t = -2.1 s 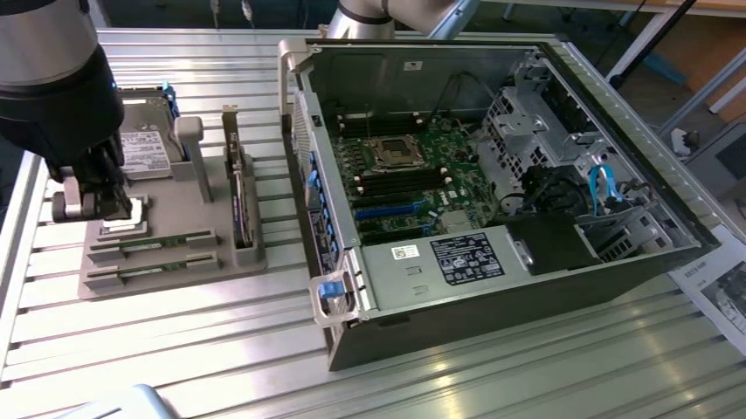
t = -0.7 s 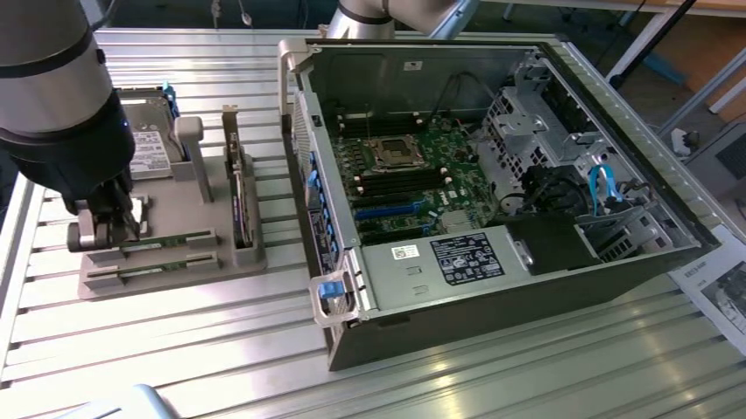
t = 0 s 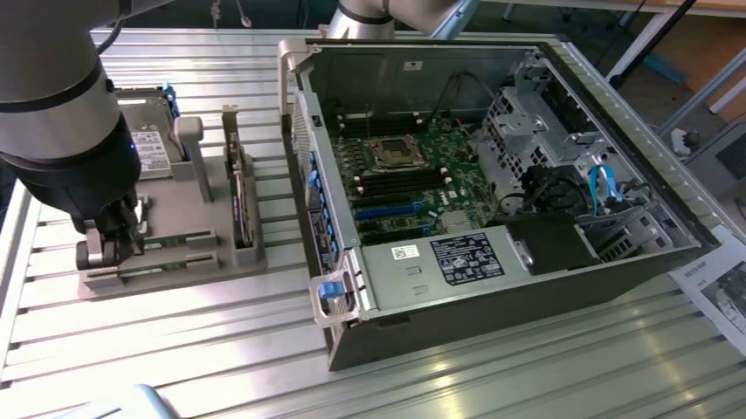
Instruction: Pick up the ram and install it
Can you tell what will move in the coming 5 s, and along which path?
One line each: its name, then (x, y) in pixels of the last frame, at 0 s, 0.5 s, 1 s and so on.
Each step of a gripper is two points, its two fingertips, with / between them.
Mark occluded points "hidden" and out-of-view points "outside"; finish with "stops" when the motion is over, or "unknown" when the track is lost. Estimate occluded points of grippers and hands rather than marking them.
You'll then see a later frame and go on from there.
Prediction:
gripper: (107, 252)/(107, 253) (109, 257)/(109, 257) (109, 257)/(109, 257) (109, 257)/(109, 257) (110, 255)/(107, 260) (111, 254)/(106, 261) (113, 250)/(104, 265) (116, 250)/(107, 265) (123, 251)/(115, 266) (125, 253)/(116, 267) (129, 258)/(120, 273)

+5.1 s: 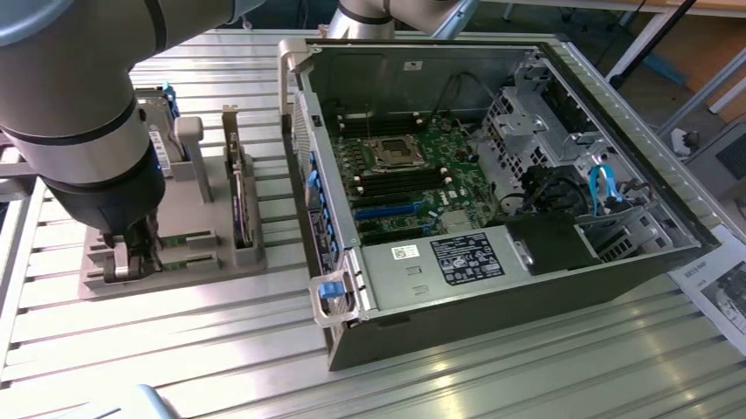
gripper: (129, 259)/(120, 273) (129, 259)/(121, 273) (132, 255)/(124, 270) (134, 255)/(126, 269) (138, 260)/(130, 274) (140, 264)/(133, 278) (141, 264)/(133, 278) (143, 263)/(135, 276) (145, 263)/(137, 277) stops

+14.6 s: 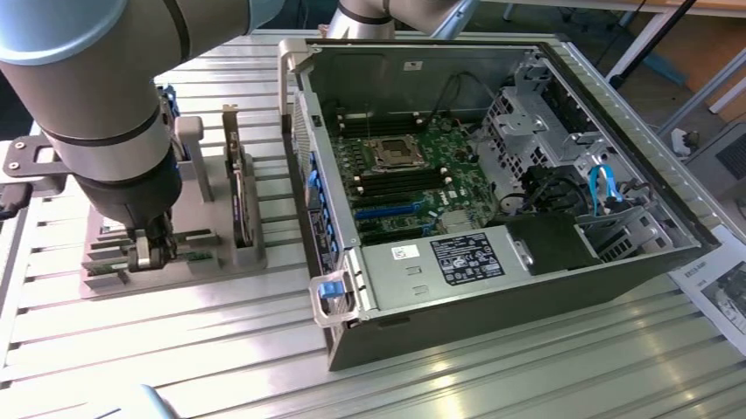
green RAM stick: (147, 258) (141, 249) (136, 243) (131, 237) (126, 229) (121, 223) (116, 217) (111, 209) (105, 200) (99, 192) (92, 180)
gripper: (145, 265)/(144, 266) (139, 254)/(138, 256) (133, 245)/(133, 246) (129, 237)/(128, 238) (124, 229)/(123, 230) (119, 221)/(119, 222) (115, 213)/(114, 214) (110, 205)/(109, 206) (104, 194)/(103, 195) (98, 183)/(97, 184) (90, 170)/(89, 171)

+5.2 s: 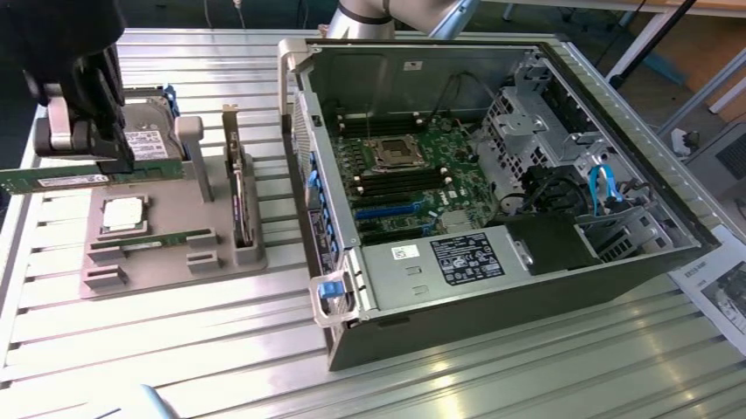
green RAM stick: (89, 176) (84, 168) (88, 166) (94, 166) (109, 166) (124, 166) (139, 165) (158, 165) (181, 165) (205, 165) (226, 165)
gripper: (87, 164)/(86, 165) (82, 156)/(81, 157) (83, 156)/(82, 157) (90, 157)/(89, 158) (100, 159)/(99, 160) (107, 159)/(106, 160) (118, 161)/(117, 162) (135, 163)/(135, 164) (158, 166)/(157, 167) (174, 168)/(173, 169) (194, 170)/(193, 171)

